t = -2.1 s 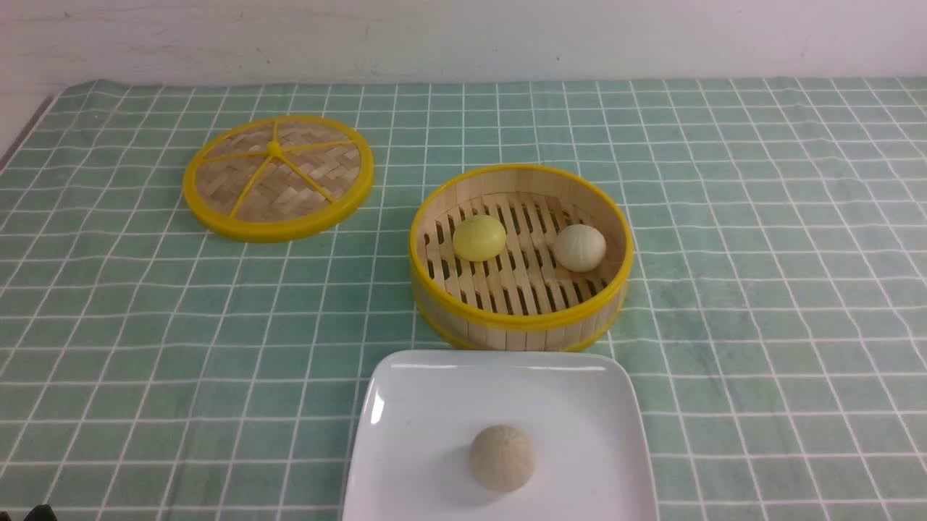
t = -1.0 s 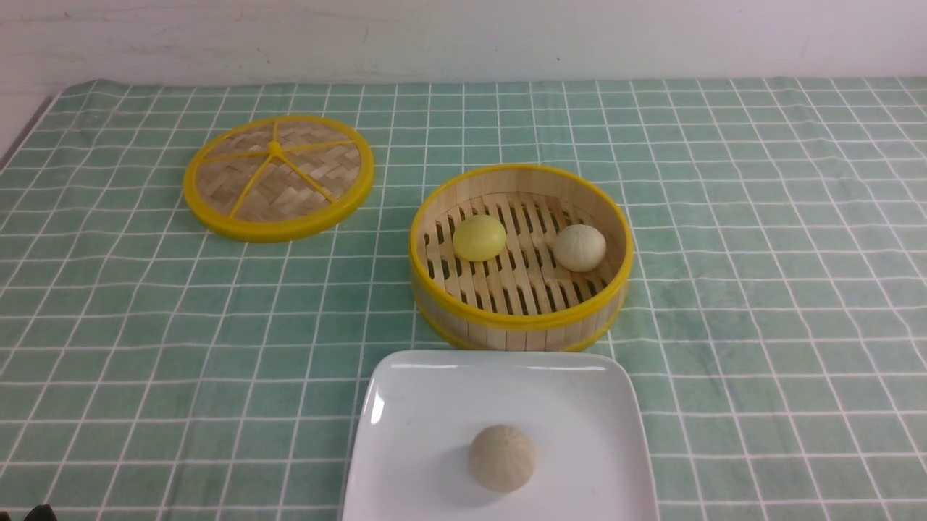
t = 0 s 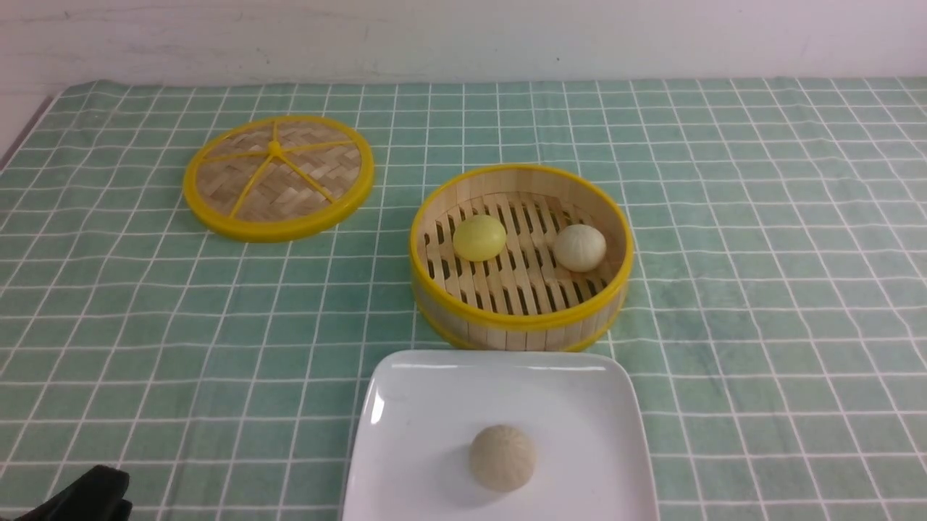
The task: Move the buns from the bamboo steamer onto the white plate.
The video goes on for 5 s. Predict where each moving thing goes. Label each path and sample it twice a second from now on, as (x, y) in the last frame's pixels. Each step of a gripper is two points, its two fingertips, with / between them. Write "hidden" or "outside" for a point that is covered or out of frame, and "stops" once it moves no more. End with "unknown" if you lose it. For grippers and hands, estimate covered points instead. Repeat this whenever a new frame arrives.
white bun: (579, 247) (579, 247) (579, 247) (579, 247) (579, 247) (594, 266) (616, 388) (570, 471) (567, 476) stops
robot's left gripper: (112, 505)/(110, 480) outside outside (220, 502)/(221, 502) (205, 483)/(208, 482) (203, 480)/(208, 478) (202, 478)/(208, 475) (200, 475)/(208, 472) (189, 476)/(199, 473) (281, 331)/(287, 329) (445, 194)/(476, 196)
robot's right gripper: outside outside (925, 444)/outside (611, 289)/(628, 285) (560, 238)/(586, 226) (592, 199)/(595, 197) (605, 403)/(609, 401) (545, 461)/(581, 441) (763, 345)/(788, 320) outside outside

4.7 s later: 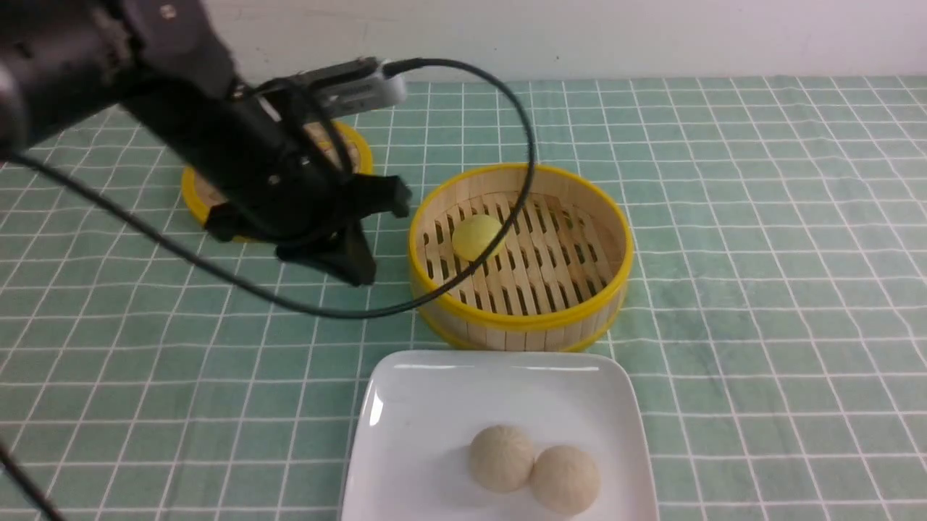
yellow bun: (479, 237) (479, 237) (485, 243) (409, 151) (404, 274) (431, 396) (427, 447) (402, 449) (417, 449) stops
robot's left gripper: (364, 274)/(371, 274) (450, 187)/(493, 191) (466, 240)/(501, 243) (464, 182)/(466, 182) (385, 200)/(389, 201) (443, 409)/(449, 410) (422, 427)/(462, 429) (425, 371)/(484, 374) (442, 374)/(460, 375) (444, 385)/(444, 385) (439, 390)/(439, 390)
robot's right gripper: outside outside outside outside (922, 499)/(926, 494) (914, 497)/(919, 492) outside outside outside outside outside

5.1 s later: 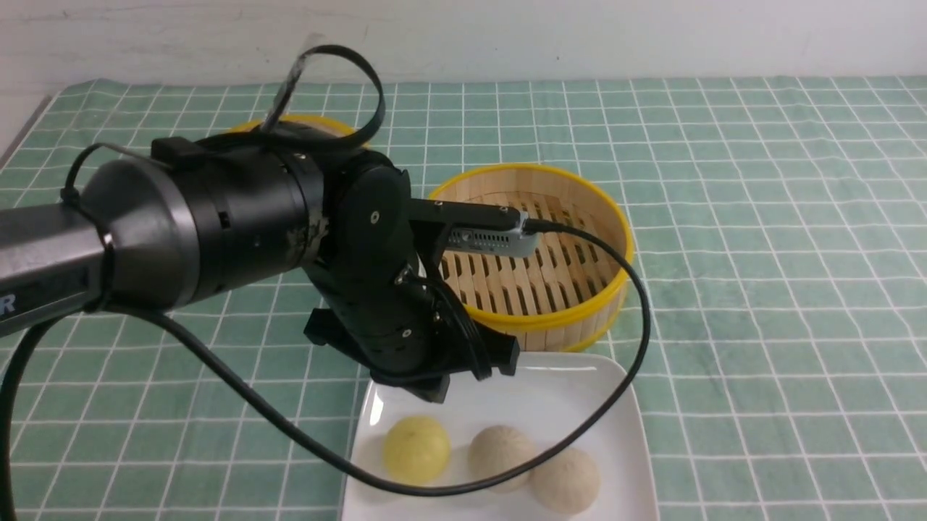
robot's left gripper: (439, 390)/(439, 390) (430, 375)/(431, 376) (336, 242)/(339, 243) (113, 349)/(115, 349) (148, 359)/(151, 359) (142, 377)/(148, 377) (27, 465)/(36, 465) outside outside outside outside

